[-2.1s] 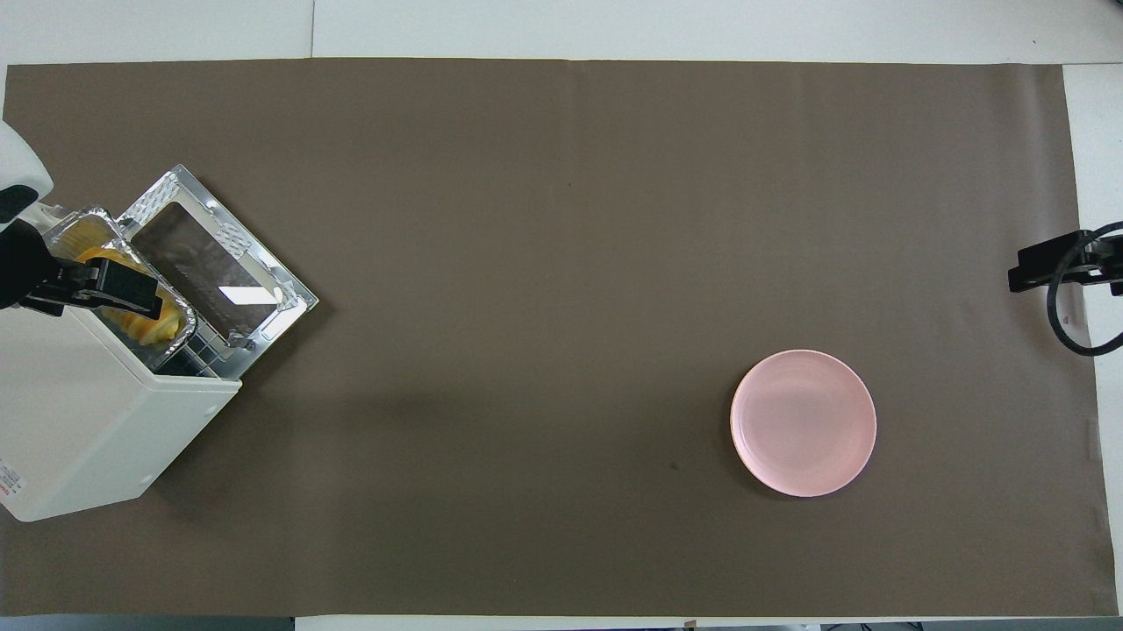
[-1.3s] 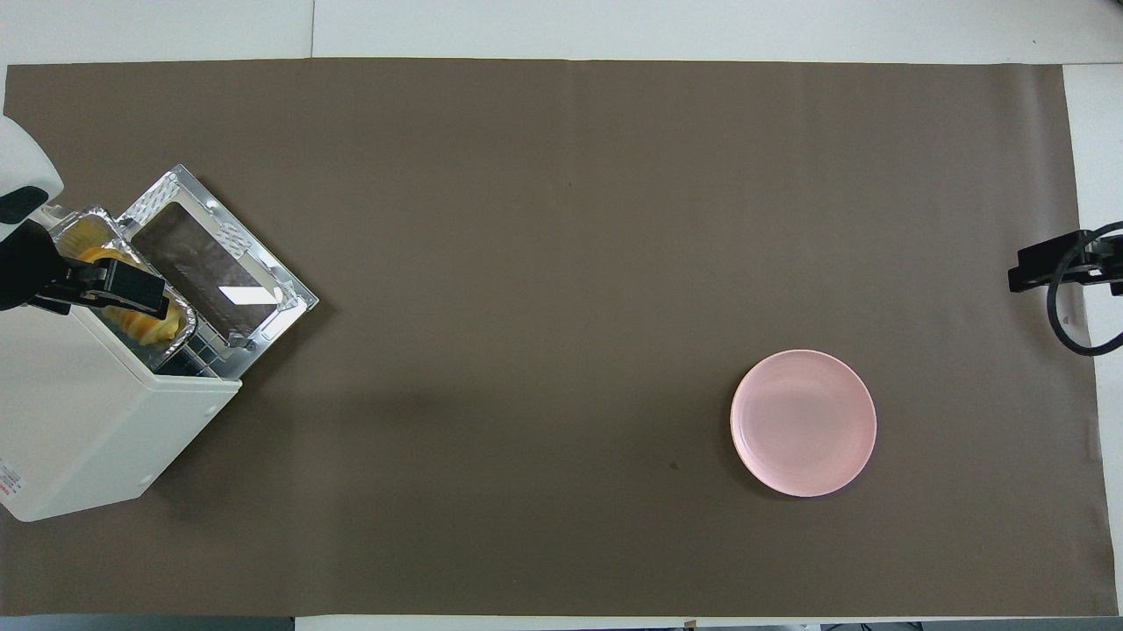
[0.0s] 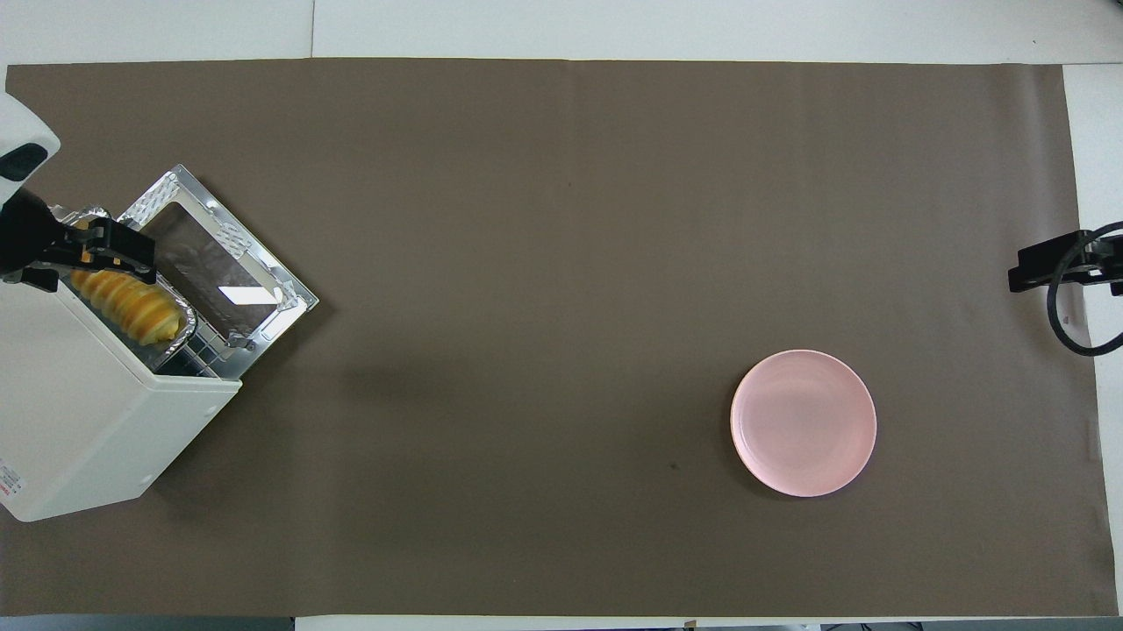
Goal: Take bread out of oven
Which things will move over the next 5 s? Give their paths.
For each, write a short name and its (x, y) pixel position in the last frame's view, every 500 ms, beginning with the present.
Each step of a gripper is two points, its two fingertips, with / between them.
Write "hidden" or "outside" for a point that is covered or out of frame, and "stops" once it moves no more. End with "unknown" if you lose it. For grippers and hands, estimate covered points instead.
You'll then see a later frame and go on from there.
aluminium foil tray: (119, 289) (119, 289) (119, 289) (119, 289) (119, 289) (119, 289) (127, 286) (169, 273) (234, 252) (426, 273) (508, 291)
golden ridged bread: (126, 294) (126, 294) (126, 294) (126, 294) (126, 294) (126, 294) (135, 287) (180, 263) (251, 229) (445, 259) (522, 283)
robot's left gripper: (145, 271)/(51, 279) (183, 199)/(99, 226) (170, 204)/(98, 243) (175, 231)/(104, 266) (186, 232)/(119, 268) (204, 240)/(143, 278) (183, 256)/(160, 271) (162, 253)/(161, 253) (287, 205)/(285, 206) (472, 239)/(470, 239) (577, 285)/(576, 286)

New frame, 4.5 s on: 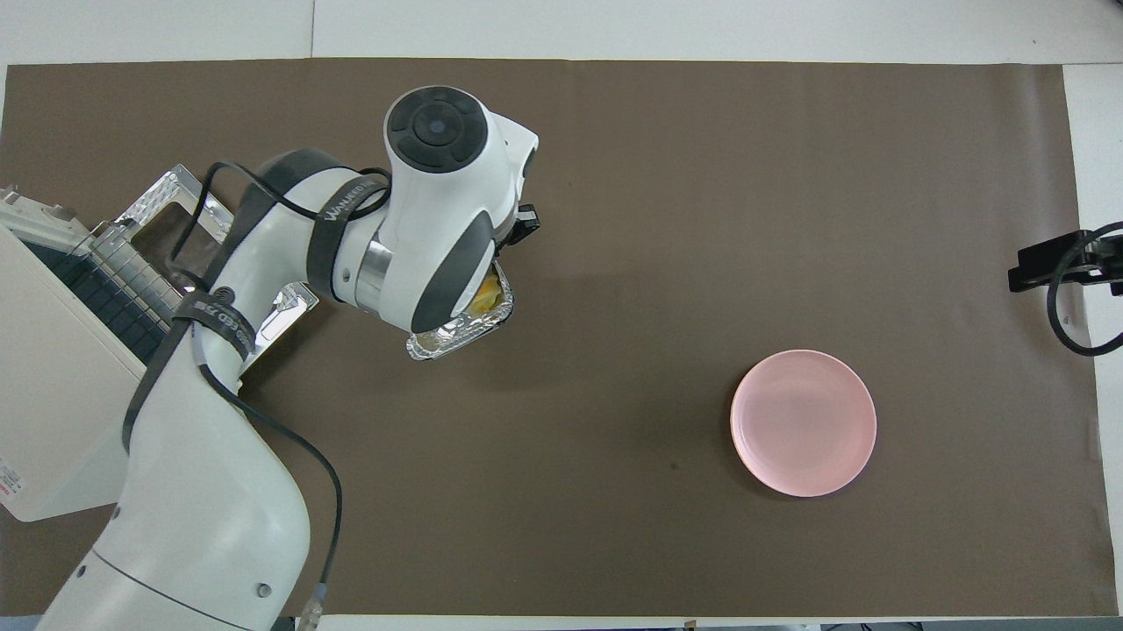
aluminium foil tray: (444, 277) (515, 292) (561, 304) (573, 309) (583, 315) stops
golden ridged bread: (463, 265) (529, 285) (572, 299) (584, 306) (593, 312) stops
robot's left gripper: (487, 245)/(486, 245) (579, 286)/(578, 286) (613, 308)/(612, 308) (619, 310)/(618, 310) (626, 314)/(625, 314) (650, 308)/(611, 310) (625, 258)/(560, 274) (477, 197)/(400, 225) (245, 215)/(157, 235) (138, 300)/(42, 315) (134, 327)/(40, 338)
robot's right gripper: (1108, 283)/(1013, 281) (1108, 283)/(1013, 281) (1108, 283)/(1013, 281) (1108, 283)/(1013, 281) (1108, 283)/(1013, 281) (1108, 283)/(1013, 281) (1108, 283)/(1013, 281) (1101, 299)/(1008, 303) (953, 288)/(871, 304) (777, 298)/(710, 308) (725, 331)/(662, 341)

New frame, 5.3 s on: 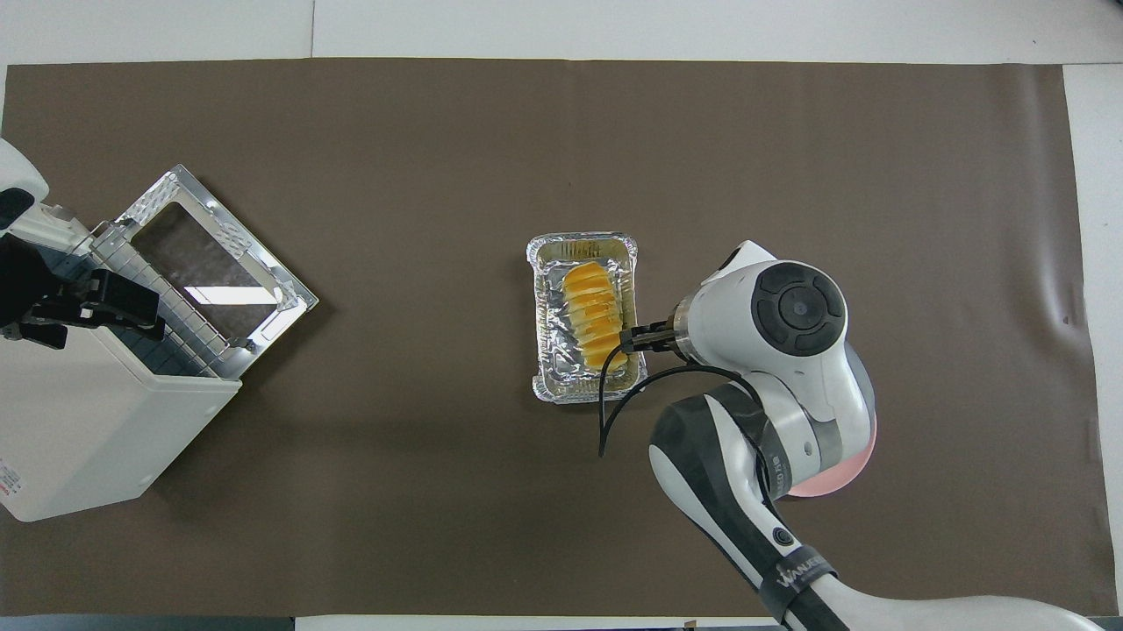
aluminium foil tray: (586, 317) (586, 317) (586, 317) (587, 319) (597, 314) (651, 298) (747, 272) (811, 263) (820, 263) (817, 268) (816, 272)
golden ridged bread: (595, 315) (595, 315) (595, 315) (596, 317) (605, 313) (656, 298) (749, 273) (808, 266) (818, 265) (814, 271) (811, 275)
robot's right gripper: (699, 331)/(637, 340) (680, 329)/(621, 336) (681, 332)/(625, 335) (681, 337)/(629, 339) (660, 336)/(643, 335) (656, 331)/(654, 331) (775, 295)/(772, 294) (865, 287)/(863, 287) (861, 287)/(859, 287) (857, 293)/(855, 293) (878, 293)/(837, 291)

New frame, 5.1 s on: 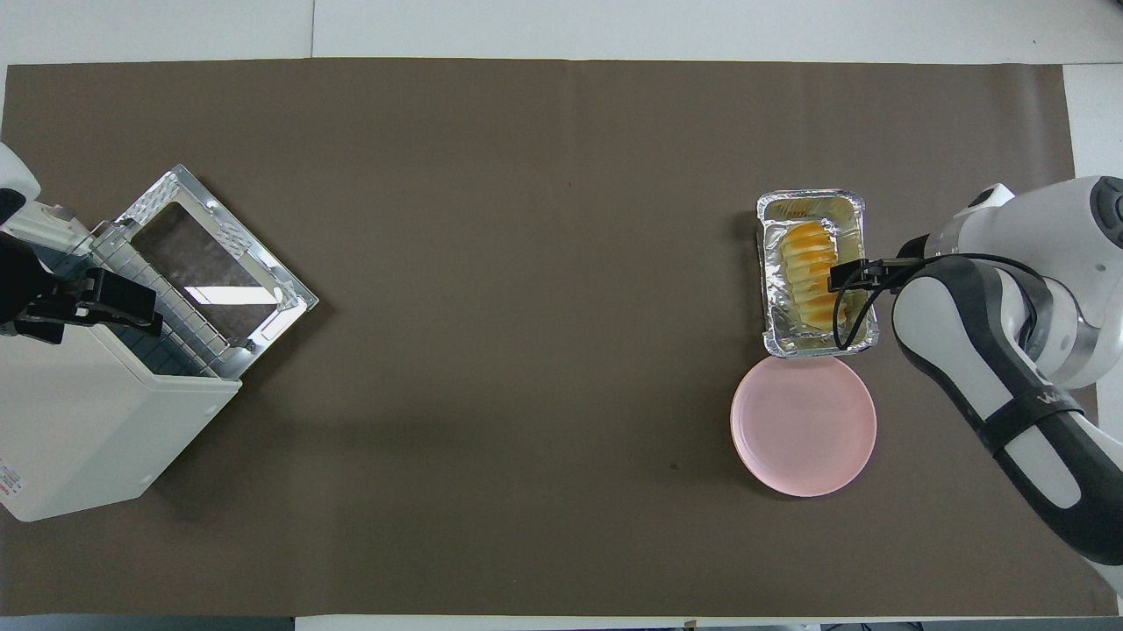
golden ridged bread: (811, 275) (811, 275) (811, 275) (812, 275) (809, 275) (830, 270) (856, 368) (833, 433) (814, 429) (805, 421) (795, 426)
robot's right gripper: (885, 286)/(831, 285) (829, 279)/(769, 280) (834, 282)/(775, 282) (837, 284)/(786, 287) (816, 286)/(802, 286) (835, 282)/(830, 283) (865, 379)/(859, 379) (841, 448)/(836, 448) (820, 434)/(814, 434) (814, 428)/(809, 427) (830, 425)/(790, 421)

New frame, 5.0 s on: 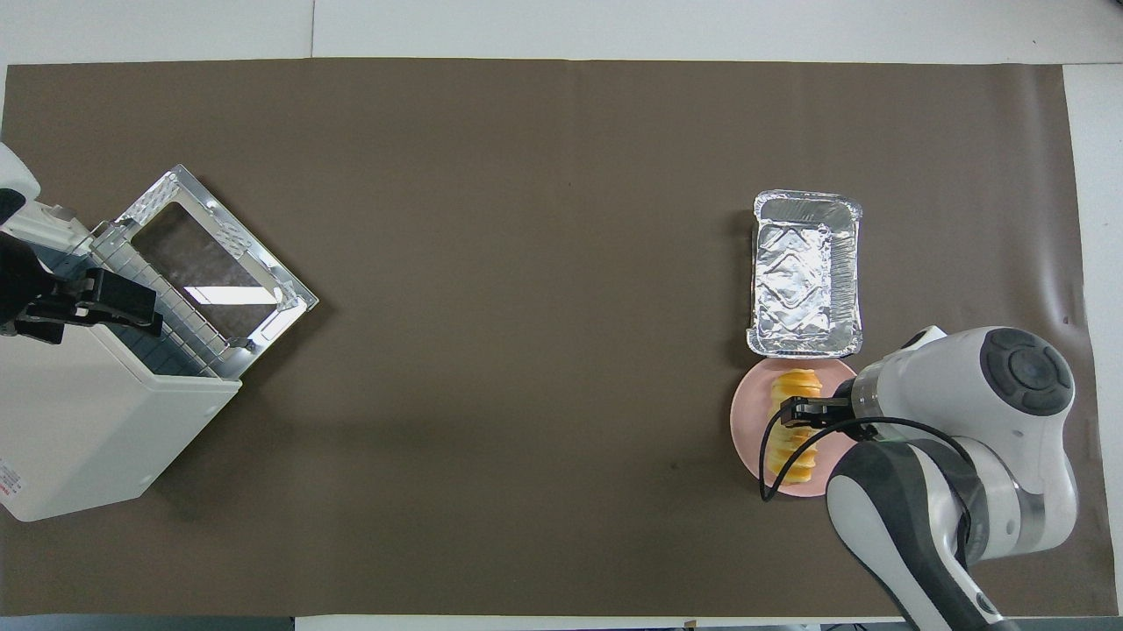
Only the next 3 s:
robot's right gripper: (831, 424)/(789, 421) (924, 357)/(850, 351) (1053, 282)/(961, 280) (1069, 263)/(974, 261) (1086, 264)/(989, 260) (1089, 273)/(992, 269) (1087, 276)/(990, 273)

